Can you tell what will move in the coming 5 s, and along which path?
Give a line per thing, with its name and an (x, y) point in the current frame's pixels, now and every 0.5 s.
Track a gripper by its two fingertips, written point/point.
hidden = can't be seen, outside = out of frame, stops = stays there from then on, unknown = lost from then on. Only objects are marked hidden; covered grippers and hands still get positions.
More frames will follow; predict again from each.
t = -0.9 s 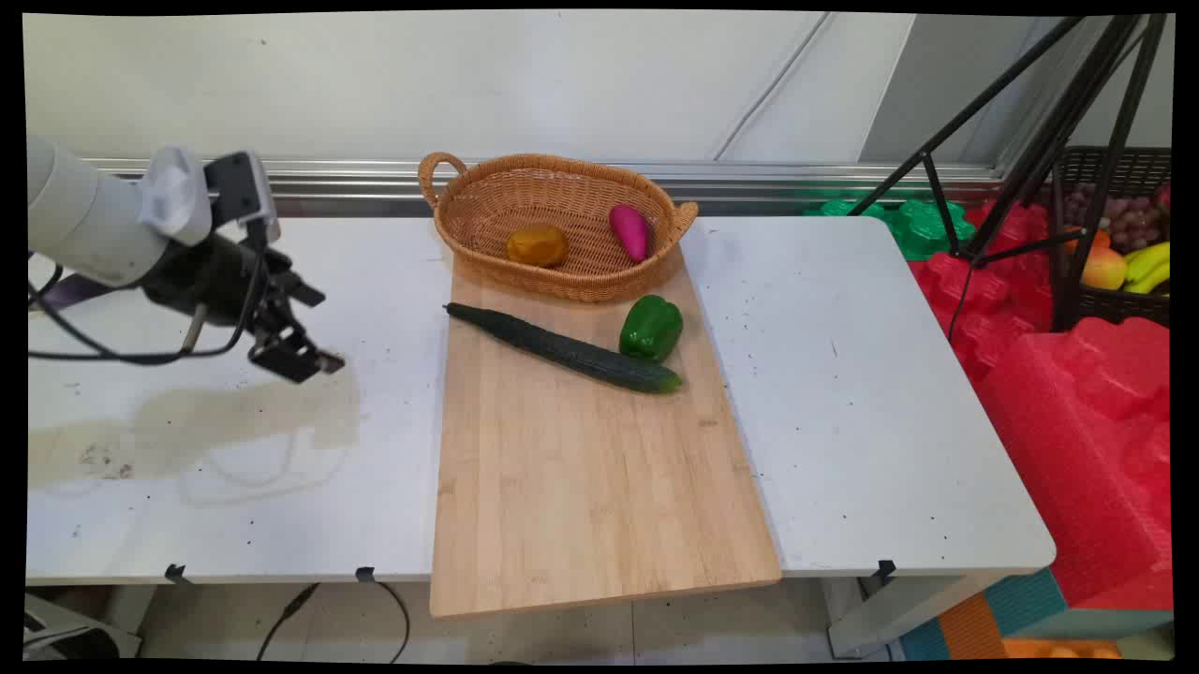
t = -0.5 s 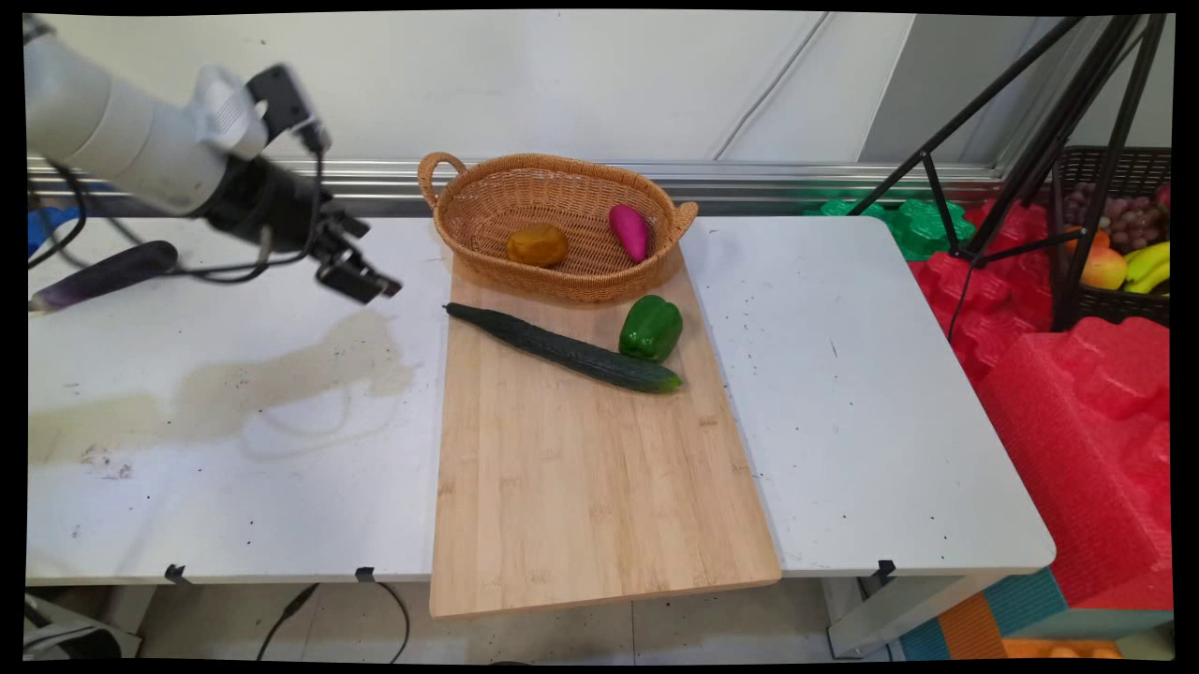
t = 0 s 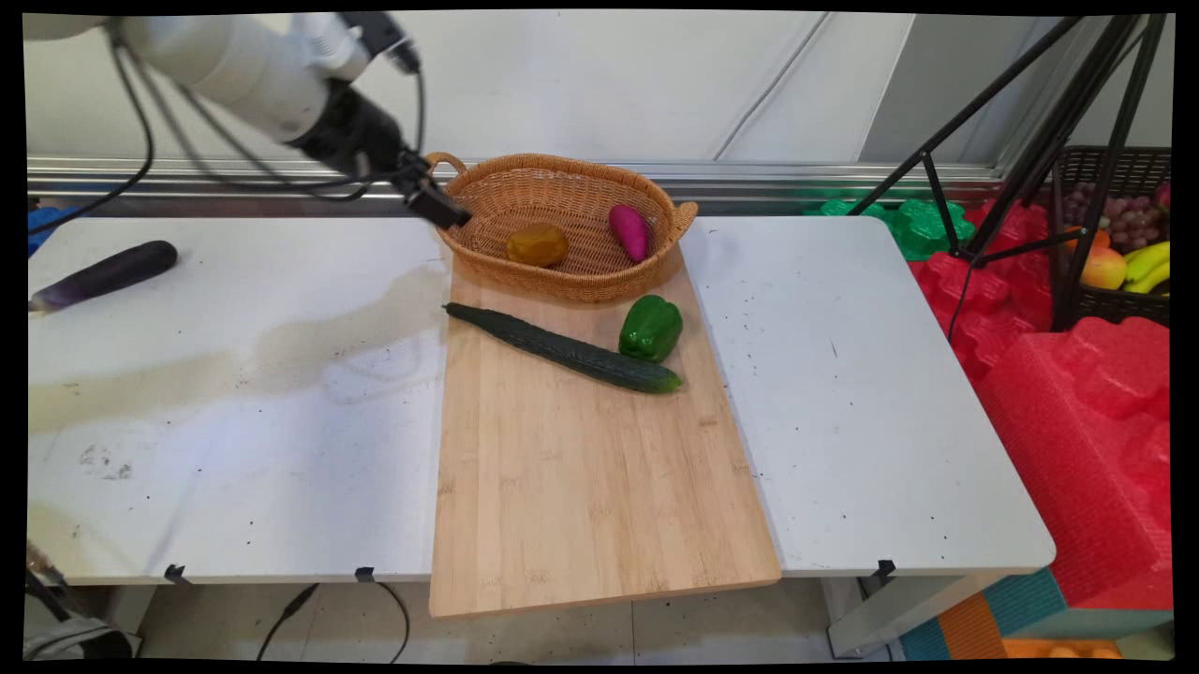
yellow-brown potato: (538, 245) (538, 245) (538, 245) (537, 244) (535, 242) (534, 240) (547, 172) (554, 174) (560, 253) (558, 334) (558, 376)
black robot gripper: (467, 219)/(438, 185) (521, 200)/(502, 177) (549, 218)/(537, 194) (557, 231)/(549, 207) (552, 239)/(545, 215) (547, 247)/(542, 222) (562, 182)/(555, 159) (569, 187)/(560, 161) (570, 270)/(562, 237) (570, 354)/(561, 316) (568, 399)/(558, 361)

